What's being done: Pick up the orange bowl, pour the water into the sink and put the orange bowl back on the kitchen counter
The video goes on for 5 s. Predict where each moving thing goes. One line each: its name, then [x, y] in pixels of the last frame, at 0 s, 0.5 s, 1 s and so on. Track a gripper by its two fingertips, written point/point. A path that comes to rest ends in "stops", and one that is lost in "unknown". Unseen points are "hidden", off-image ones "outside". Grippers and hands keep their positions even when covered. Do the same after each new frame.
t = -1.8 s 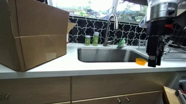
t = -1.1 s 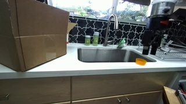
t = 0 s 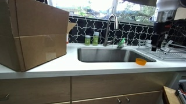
orange bowl: [141, 62] [141, 62] [141, 62] [141, 62] [142, 62] [143, 62] [142, 54] [142, 45] [142, 38] [142, 32] [142, 25]
gripper: [158, 48]/[154, 51] [155, 52]/[153, 55] [152, 56]/[149, 59] [148, 59]/[144, 61] [146, 63]/[144, 63] [144, 62]/[144, 62] [146, 54]/[146, 54] [147, 42]/[147, 42] [146, 36]/[145, 37] [146, 28]/[146, 28] [145, 19]/[145, 19]

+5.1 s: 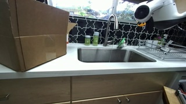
orange bowl: [142, 24] [141, 30] [141, 36] [140, 44] [140, 53] [143, 60] [149, 61] [152, 62] [148, 64] [145, 64] [145, 64]
gripper: [145, 18]/[145, 18] [146, 23]/[145, 23] [145, 33]/[144, 33] [144, 42]/[143, 43] [142, 52]/[142, 52] [144, 61]/[143, 61] [151, 67]/[151, 67] [154, 63]/[154, 63] [149, 64]/[149, 64] [148, 65]/[146, 65] [148, 63]/[143, 63]

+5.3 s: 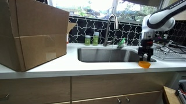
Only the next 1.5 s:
gripper: [148, 61]/[142, 61] [151, 54]/[145, 53] [166, 42]/[157, 40] [168, 34]/[156, 32]

